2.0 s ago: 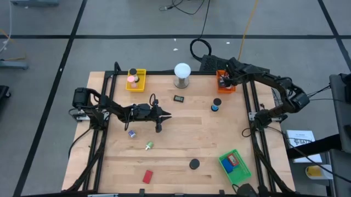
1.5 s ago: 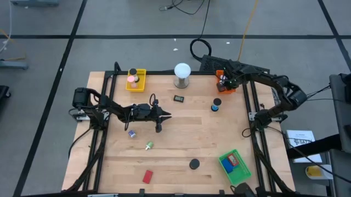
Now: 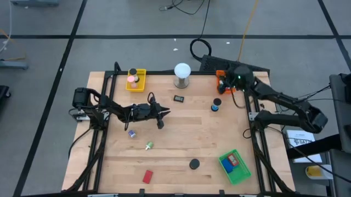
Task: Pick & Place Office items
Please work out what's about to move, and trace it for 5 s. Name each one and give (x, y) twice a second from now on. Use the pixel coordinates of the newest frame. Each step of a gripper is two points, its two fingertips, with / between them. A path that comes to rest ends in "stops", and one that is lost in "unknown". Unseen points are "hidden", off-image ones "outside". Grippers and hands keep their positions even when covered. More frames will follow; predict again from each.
small white card box with QR code: hidden hidden hidden hidden (139, 108) (154, 109) (172, 114) (182, 115) (183, 114) (183, 115) (194, 121)
robot's left gripper: (170, 109)/(171, 111) (156, 104)/(158, 106) (132, 107)/(138, 110) (127, 109)/(134, 113) (131, 110)/(135, 113) (152, 107)/(154, 112) (173, 114)/(173, 119) (183, 116)/(182, 122) (183, 114)/(182, 120) stops
robot's right gripper: (219, 76)/(219, 76) (214, 83)/(214, 83) (214, 83)/(215, 82) (214, 83)/(214, 82) (211, 88)/(211, 87) (206, 101)/(206, 99) (197, 114)/(197, 107) (190, 125)/(188, 112) (180, 123)/(180, 110) (179, 118)/(179, 112) (184, 117)/(184, 111)

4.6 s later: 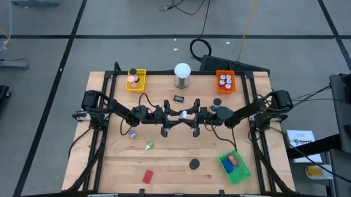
small white card box with QR code: (183, 115) (197, 122) (210, 129) hidden hidden hidden hidden hidden hidden hidden hidden
robot's left gripper: (183, 115)/(183, 121) (183, 112)/(183, 122) (183, 110)/(183, 121) (183, 119)/(183, 123) (182, 123)/(182, 124) stops
robot's right gripper: (179, 118)/(179, 112) (187, 115)/(188, 109) (208, 129)/(209, 123) (213, 141)/(212, 135) (227, 151)/(227, 145) (236, 168)/(235, 162) (239, 173)/(238, 167) (239, 176)/(238, 169) (239, 177)/(238, 170) (241, 178)/(239, 170) (235, 169)/(235, 167)

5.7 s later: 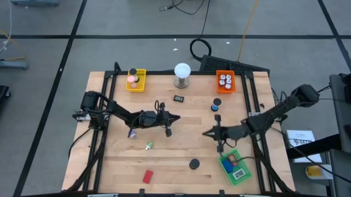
robot's left gripper: (180, 116)/(181, 117) (179, 125)/(179, 126) (162, 141)/(162, 143) (152, 140)/(156, 148) (149, 141)/(154, 149) (148, 143)/(152, 149) (149, 145)/(152, 149) (151, 136)/(152, 141) (147, 128)/(147, 133) (145, 129)/(145, 133) (145, 126)/(145, 133)
robot's right gripper: (203, 135)/(203, 135) (203, 126)/(203, 126) stops

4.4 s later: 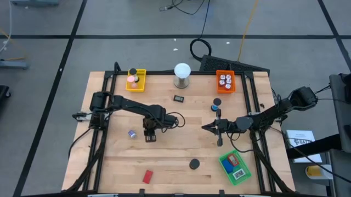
robot's left gripper: (145, 129)/(145, 133) (145, 126)/(146, 134) (152, 128)/(152, 130) (155, 128)/(155, 129) (153, 130)/(153, 139) (158, 136)/(156, 143) (158, 138)/(157, 146) (164, 135)/(160, 143) (164, 135)/(160, 142) (162, 137)/(159, 145) (180, 141)/(179, 149)

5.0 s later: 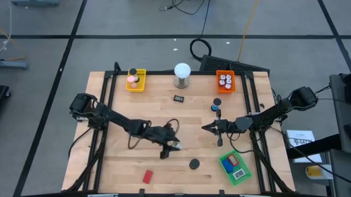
green thread spool: (177, 146) (181, 138) (185, 130) (188, 126) (190, 124) (194, 123) (198, 122) (200, 121) hidden hidden hidden
robot's left gripper: (180, 141)/(179, 149) (186, 132)/(185, 139) (187, 124)/(187, 130) (187, 123)/(188, 129) (181, 114)/(182, 125) (172, 119)/(173, 125) (172, 120)/(172, 125) (169, 115)/(171, 119) (162, 111)/(162, 112) stops
robot's right gripper: (202, 128)/(202, 128) (195, 132)/(195, 126) (185, 133)/(188, 121) (182, 129)/(184, 123) (189, 124)/(191, 119) (195, 120)/(197, 116) (195, 123)/(197, 119) (197, 122)/(202, 115) (201, 123)/(203, 114) (200, 126)/(198, 117) (200, 126)/(198, 120)

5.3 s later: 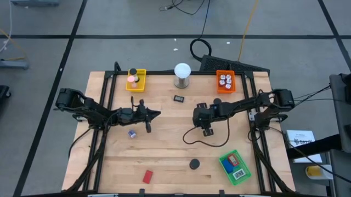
robot's left gripper: (161, 112)/(161, 113) (161, 112)/(161, 113) (161, 112)/(161, 113) (161, 112)/(161, 113) (161, 112)/(161, 113) (161, 112)/(161, 113) (161, 112)/(161, 113) (163, 111)/(163, 112) (166, 115)/(166, 115) (170, 117)/(170, 117) (170, 117)/(170, 117)
robot's right gripper: (198, 124)/(197, 120) (213, 85)/(216, 82) (223, 82)/(226, 80) (221, 86)/(224, 85) (220, 87)/(223, 86) (218, 87)/(223, 85) (220, 80)/(227, 77) (224, 87)/(225, 85) (220, 102)/(221, 101) (217, 106)/(222, 100) (213, 109)/(219, 102)

